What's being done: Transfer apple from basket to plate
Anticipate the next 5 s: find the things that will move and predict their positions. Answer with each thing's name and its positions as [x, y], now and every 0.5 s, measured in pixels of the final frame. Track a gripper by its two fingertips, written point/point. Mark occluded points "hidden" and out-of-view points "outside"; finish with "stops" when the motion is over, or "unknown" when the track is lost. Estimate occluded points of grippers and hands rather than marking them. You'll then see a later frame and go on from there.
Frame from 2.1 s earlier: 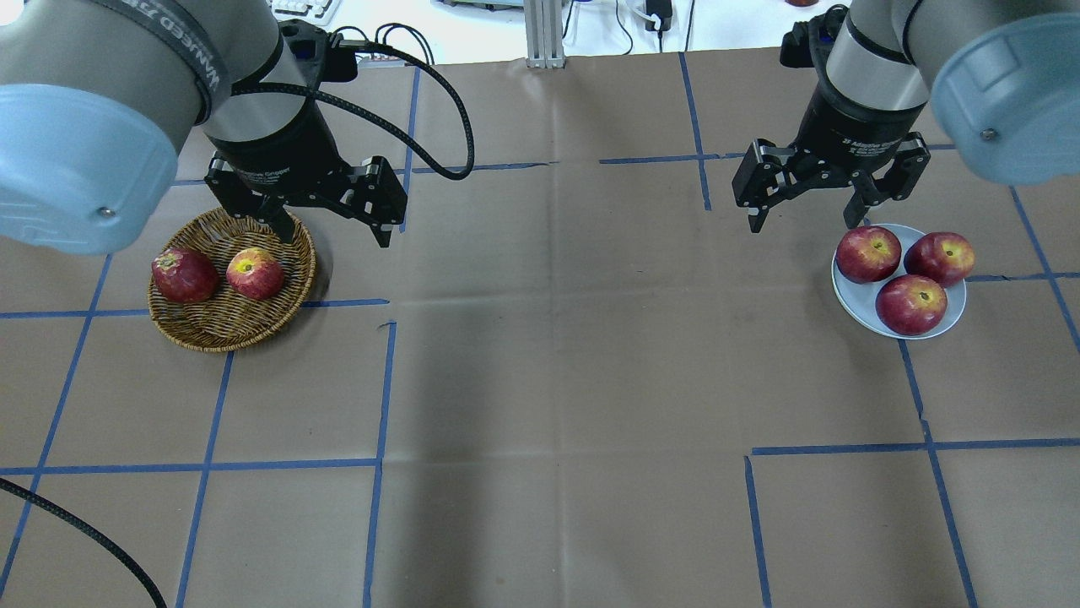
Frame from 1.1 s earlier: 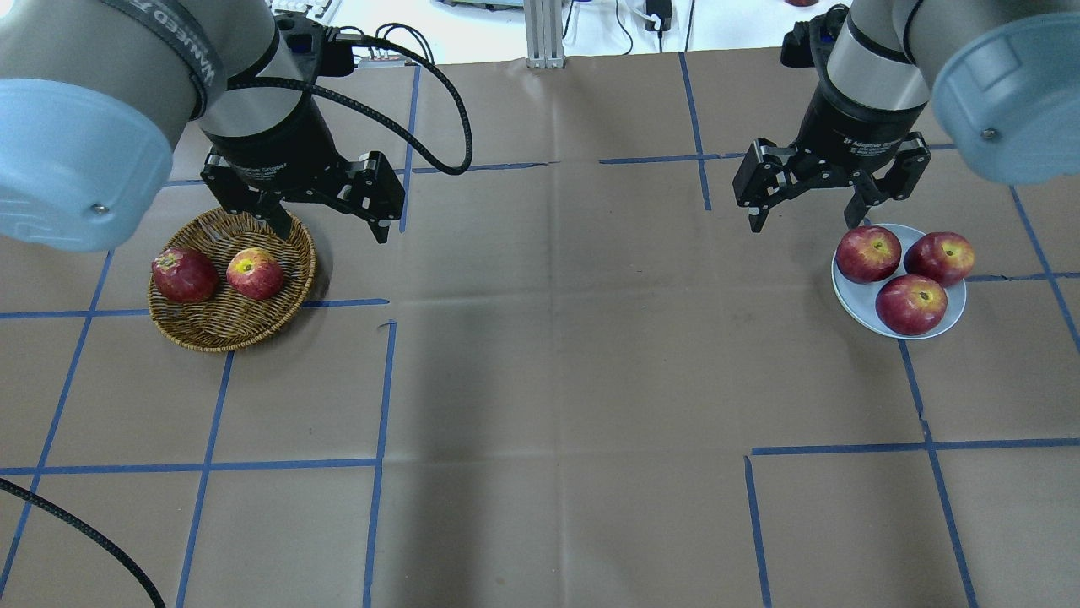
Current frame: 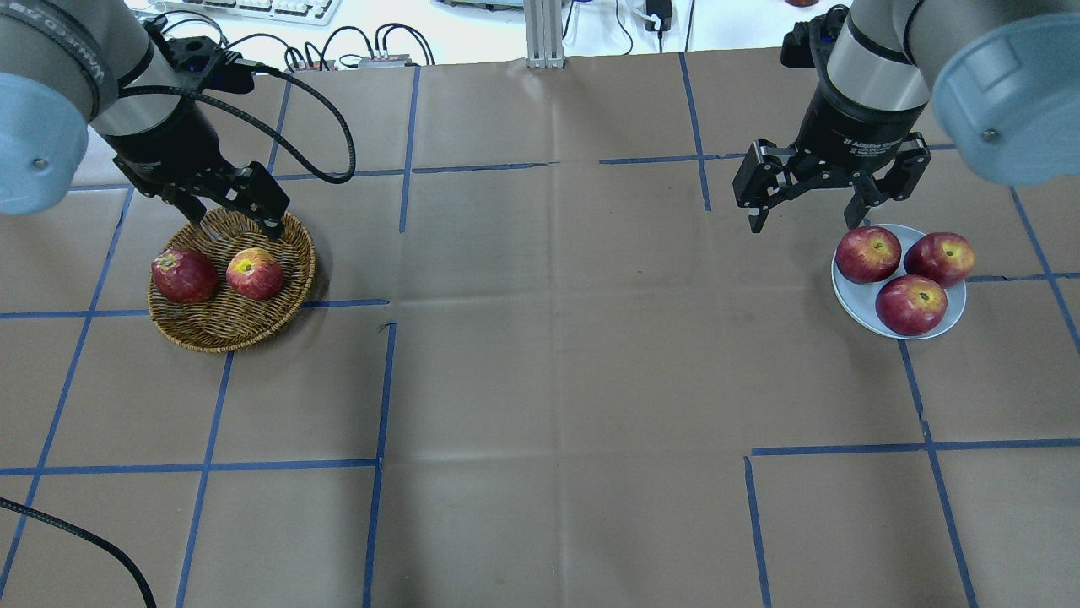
red-yellow apple: [255, 274] [255, 274] [255, 274] [255, 274] [247, 274] [262, 249] [382, 236] [457, 244] [501, 258] [546, 273] [551, 274]
robot's left gripper: [208, 220]/[281, 234] [211, 234]/[268, 251] [229, 250]/[278, 268] [238, 263]/[286, 280] [244, 275]/[271, 284] [249, 252]/[279, 259] [365, 232]/[399, 234] [497, 256]/[532, 254] [527, 277]/[560, 275] [533, 277]/[565, 275] [537, 279]/[569, 277]

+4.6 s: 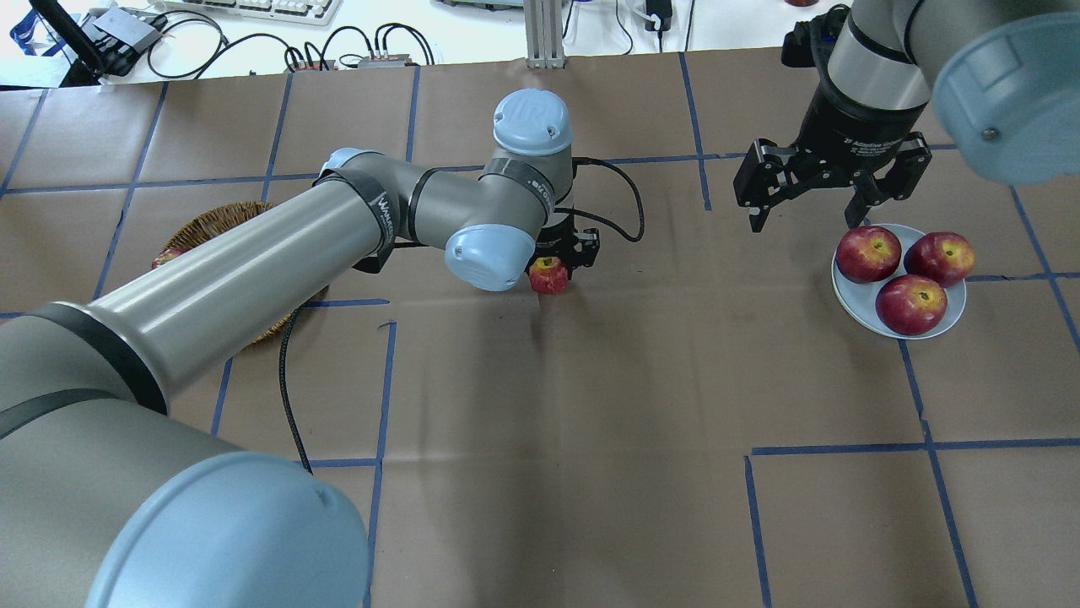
red-yellow apple: [548, 272] [552, 274] [553, 273] [553, 272] [553, 272] [553, 272] [553, 272] [553, 272] [552, 273] [566, 259] [596, 231]
robot's left gripper: [534, 276]/[566, 274] [538, 279]/[569, 278] [522, 272]/[580, 269] [468, 232]/[534, 229] [340, 225]/[420, 224] [269, 237]/[359, 237] [262, 239]/[354, 240] [259, 249]/[352, 249] stops
robot's right gripper: [758, 224]/[846, 222] [758, 224]/[846, 221] [758, 224]/[846, 221] [758, 224]/[846, 221] [750, 217]/[837, 215] [624, 211]/[701, 211] [539, 237]/[606, 242] [528, 254]/[588, 258] [524, 269]/[580, 273] [533, 270]/[573, 272] [569, 235]/[606, 236]

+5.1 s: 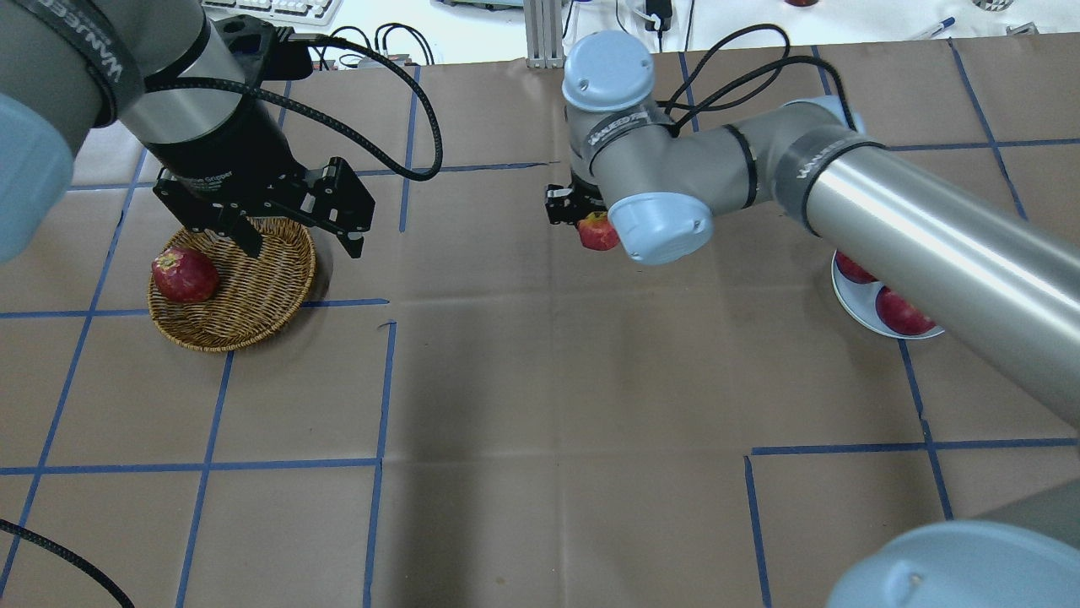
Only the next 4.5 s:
red-yellow apple: [599, 228] [723, 231] [847, 234] [937, 241] [934, 251] stops
robot's right gripper: [582, 228]/[620, 228] [733, 193]/[774, 188] [869, 218]/[906, 210] [906, 247]/[941, 239] [901, 258]/[936, 251] [899, 257]/[939, 248] [901, 241]/[962, 227] [884, 179]/[951, 163] [805, 161]/[885, 159] [747, 182]/[835, 184]

